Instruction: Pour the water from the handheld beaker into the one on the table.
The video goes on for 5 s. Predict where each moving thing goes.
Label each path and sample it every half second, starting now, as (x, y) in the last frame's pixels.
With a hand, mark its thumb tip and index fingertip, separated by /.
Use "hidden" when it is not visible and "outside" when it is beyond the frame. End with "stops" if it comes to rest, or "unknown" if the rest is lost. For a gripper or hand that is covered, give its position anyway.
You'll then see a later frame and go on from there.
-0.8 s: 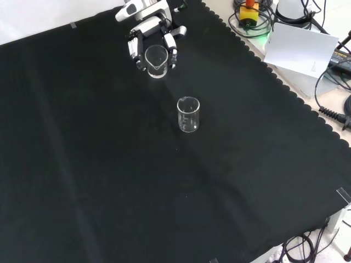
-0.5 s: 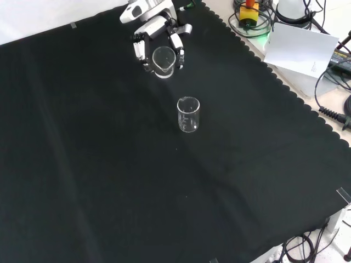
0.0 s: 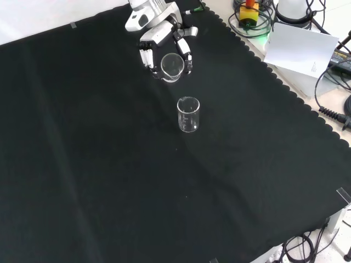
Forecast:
clear glass beaker: (172, 67) (175, 71) (178, 75) (181, 78) (181, 80) (181, 81) (182, 81) (184, 82) (185, 83) stops
white five-fingered robot hand: (188, 71)/(159, 77) (191, 73)/(161, 79) (194, 76)/(163, 82) (198, 79)/(167, 87) (198, 80)/(167, 90) (198, 80)/(168, 92) (200, 81)/(169, 93) (201, 81)/(170, 94) (202, 82)/(171, 95) (203, 82)/(172, 96) (203, 83)/(173, 98)

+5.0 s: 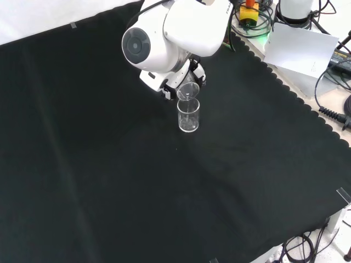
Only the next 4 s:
clear glass beaker: (187, 84) (188, 84) (188, 83) (188, 83) (189, 84) (189, 84) (188, 84) (186, 84) (179, 82)
white five-fingered robot hand: (203, 83)/(173, 98) (204, 83)/(174, 97) (205, 82)/(174, 96) (205, 82)/(174, 97) (205, 83)/(174, 98) (206, 83)/(175, 98) (204, 83)/(173, 97) (203, 83)/(172, 96) (196, 82)/(165, 93)

